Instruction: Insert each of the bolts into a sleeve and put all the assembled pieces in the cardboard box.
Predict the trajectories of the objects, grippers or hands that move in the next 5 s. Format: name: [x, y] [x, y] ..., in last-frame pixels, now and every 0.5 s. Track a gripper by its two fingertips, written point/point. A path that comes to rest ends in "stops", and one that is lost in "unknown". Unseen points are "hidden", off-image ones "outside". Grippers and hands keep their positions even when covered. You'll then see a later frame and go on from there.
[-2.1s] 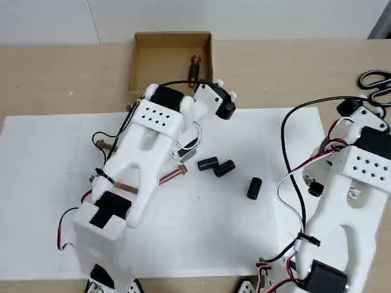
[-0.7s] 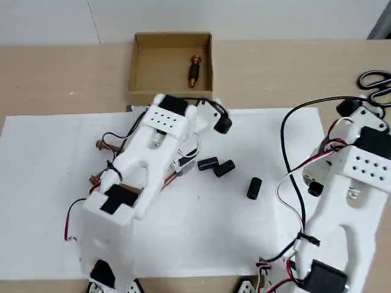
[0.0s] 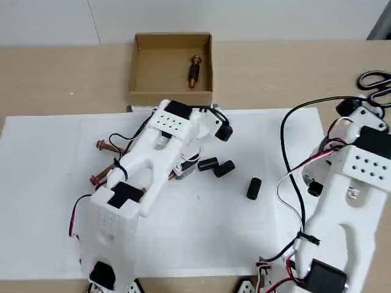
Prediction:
copper bolt: [167, 177] [167, 170] [165, 156] [118, 147] [117, 149] [128, 155] [149, 161] [172, 167] [174, 171] [169, 167] [174, 170]
black sleeve: [316, 189] [311, 178] [302, 161] [295, 180] [264, 184] [226, 183] [202, 186] [190, 191] [190, 191] [189, 190] [185, 193]
left gripper: [170, 168]/[178, 179] [170, 160]/[176, 165] [165, 140]/[174, 142] [110, 135]/[121, 136] [106, 140]/[117, 139] [114, 147]/[125, 144] [134, 153]/[146, 150] [158, 157]/[171, 155] [160, 161]/[173, 158] [154, 157]/[168, 154] [160, 159]/[174, 157]
right gripper: [309, 184]/[323, 192] [303, 175]/[318, 181] [294, 161]/[310, 164] [287, 181]/[303, 183] [255, 184]/[271, 184] [216, 183]/[232, 180] [193, 187]/[208, 182] [182, 194]/[196, 186] [183, 195]/[197, 187] [182, 194]/[196, 186] [179, 197]/[192, 189]

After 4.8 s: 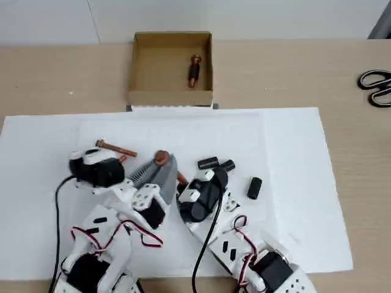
copper bolt: [172, 169] [177, 170] [173, 169] [169, 168] [174, 173] [182, 184] [187, 190] [190, 193] [191, 192] [190, 192] [211, 177]
black sleeve: [186, 192] [185, 195] [185, 193] [188, 191] [189, 191] [187, 192] [187, 193] [188, 192] [189, 192] [189, 192] [210, 176]
left gripper: [158, 159]/[172, 156] [163, 161]/[177, 159] [159, 159]/[173, 156] [154, 157]/[168, 154] [161, 162]/[175, 160] [169, 173]/[182, 173] [175, 179]/[186, 181] [178, 180]/[189, 186] [176, 176]/[189, 186] [160, 166]/[168, 169] [127, 160]/[134, 161]
right gripper: [179, 195]/[192, 187] [178, 198]/[191, 190] [178, 197]/[191, 189] [180, 195]/[194, 187] [181, 195]/[195, 187] [180, 196]/[194, 188] [180, 196]/[194, 188] [181, 196]/[195, 188] [183, 195]/[196, 187] [182, 195]/[196, 187] [202, 177]/[218, 171]

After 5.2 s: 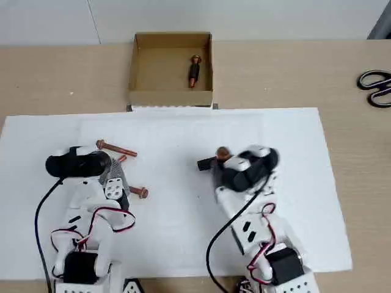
copper bolt: [225, 167] [239, 137] [222, 96] [195, 56] [181, 44] [179, 53] [181, 69] [173, 81] [168, 84] [165, 86] [163, 86]
black sleeve: [225, 165] [239, 136] [221, 95] [195, 55] [181, 43] [179, 52] [181, 69] [174, 82] [170, 86] [167, 87] [165, 88]
copper bolt with black sleeve: [194, 71] [194, 71] [194, 71] hidden hidden hidden [197, 71] hidden hidden [203, 71] [203, 71]
left gripper: [109, 159]/[116, 160] [101, 167]/[107, 169] [101, 169]/[108, 171] [101, 169]/[108, 171] [101, 169]/[108, 171] [101, 171]/[108, 173] [101, 172]/[108, 174] [99, 171]/[106, 173] stops
right gripper: [216, 165]/[233, 161] [228, 134]/[247, 131] [213, 96]/[229, 92] [187, 60]/[203, 55] [174, 47]/[189, 43] [172, 56]/[186, 52] [174, 72]/[189, 67] [173, 69]/[196, 63] [177, 84]/[201, 79] [181, 105]/[204, 100] [193, 125]/[215, 119]

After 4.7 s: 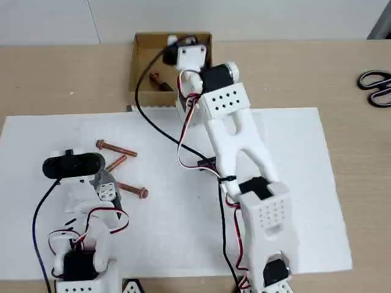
black sleeve: [208, 164] [208, 164] [208, 164] [208, 164] [208, 164] [208, 164] [209, 167] [210, 169] [205, 162] [203, 157] [202, 156]
right gripper: [183, 114]/[206, 109] [199, 133]/[221, 127] [206, 148]/[229, 139] [203, 168]/[228, 157] [204, 169]/[229, 157] [213, 161]/[236, 152] [214, 166]/[236, 156] [215, 170]/[237, 160] [217, 174]/[236, 163] [218, 176]/[234, 166] [218, 175]/[233, 168]

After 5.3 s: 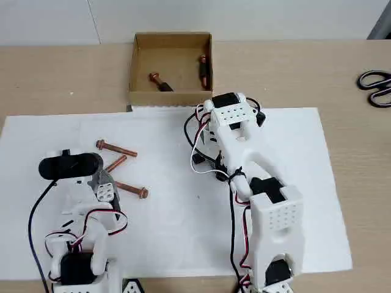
black sleeve: [225, 173] [225, 139] [246, 143] [263, 168] [270, 169] [277, 169] [282, 170] [284, 170] [290, 178] [290, 177] [287, 172]
copper bolt: [115, 148] [115, 148] [115, 148] [115, 148] [115, 148] [115, 148] [115, 148] [115, 148] [115, 148] [115, 150] [115, 140]
left gripper: [98, 168]/[104, 170] [97, 168]/[104, 169] [101, 161]/[108, 162] [108, 150]/[118, 152] [104, 145]/[112, 153] [100, 141]/[107, 154] [98, 138]/[104, 156] [100, 140]/[103, 157] [103, 142]/[101, 158] [105, 143]/[102, 152] [107, 130]/[102, 138]
right gripper: [218, 175]/[232, 168] [217, 141]/[232, 136] [238, 143]/[254, 140] [255, 167]/[271, 166] [262, 168]/[278, 167] [269, 168]/[285, 168] [274, 169]/[290, 169] [276, 169]/[292, 170] [282, 175]/[298, 177] [282, 174]/[298, 176] [279, 170]/[295, 172]

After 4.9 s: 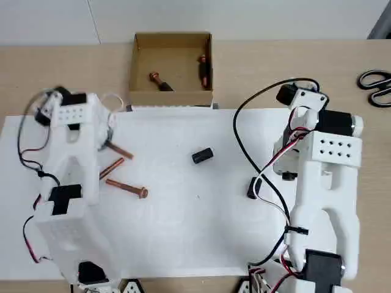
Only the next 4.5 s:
black sleeve: [290, 175] [276, 161] hidden [272, 179] [263, 180] [232, 188] [203, 194] [185, 196] stops
copper bolt: [114, 148] [118, 108] [131, 116] [136, 159] [136, 159] [141, 156] [153, 158] [166, 164] [169, 165] [177, 171]
left gripper: [105, 139]/[101, 148] [112, 94]/[107, 100] [121, 99]/[130, 97] [127, 138]/[137, 135] [127, 148]/[139, 147] [130, 147]/[142, 144] [139, 149]/[152, 146] [152, 153]/[166, 150] [156, 154]/[169, 152] [165, 161]/[178, 159]
right gripper: [282, 173]/[298, 175] [268, 159]/[283, 160] [268, 170]/[284, 170] [264, 180]/[280, 180] [254, 182]/[271, 181] [223, 188]/[239, 184] [196, 196]/[210, 190] [178, 200]/[192, 192] stops

